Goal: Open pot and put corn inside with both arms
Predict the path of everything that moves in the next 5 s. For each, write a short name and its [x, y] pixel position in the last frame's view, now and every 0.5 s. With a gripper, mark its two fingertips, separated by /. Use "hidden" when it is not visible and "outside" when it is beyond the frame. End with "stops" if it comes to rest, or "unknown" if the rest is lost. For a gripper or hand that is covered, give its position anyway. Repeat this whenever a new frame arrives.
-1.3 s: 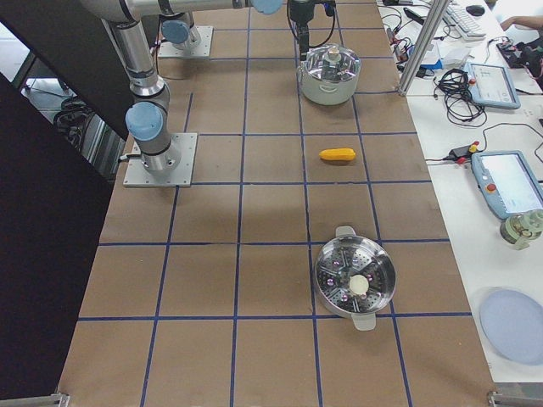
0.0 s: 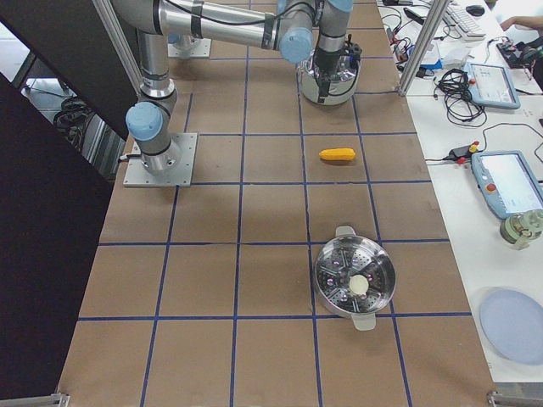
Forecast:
yellow corn cob: [338, 154] [338, 154] [338, 154] [337, 150] [334, 130] [332, 109] [331, 87] [335, 67] [335, 64] [333, 68] [333, 71]
left gripper: outside [331, 42]/[331, 36] [333, 50]/[333, 44] [334, 57]/[334, 52] [334, 56]/[334, 52] [332, 47]/[332, 44] [327, 34]/[327, 30] [324, 38]/[324, 34] [323, 39]/[323, 35] [323, 40]/[323, 35] outside
right gripper: [321, 103]/[322, 96] [336, 136]/[337, 128] [340, 151]/[340, 142] [341, 156]/[341, 148] [338, 137]/[338, 130] [336, 117]/[336, 110] [335, 96]/[335, 89] [339, 75]/[339, 69] [339, 72]/[339, 66] [335, 72]/[335, 66] [328, 63]/[328, 57]

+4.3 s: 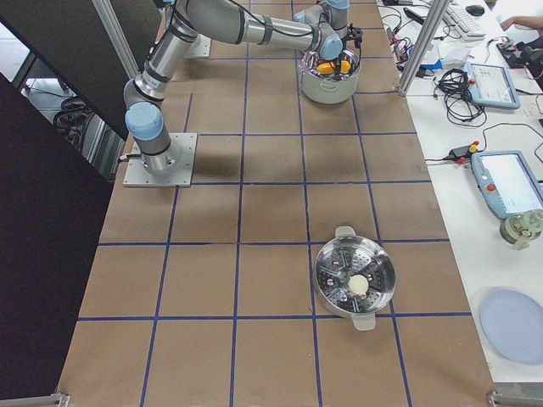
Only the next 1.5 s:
right gripper: [338, 75]/[338, 69] [330, 66]/[330, 60] [323, 57]/[323, 51] [316, 50]/[316, 43]

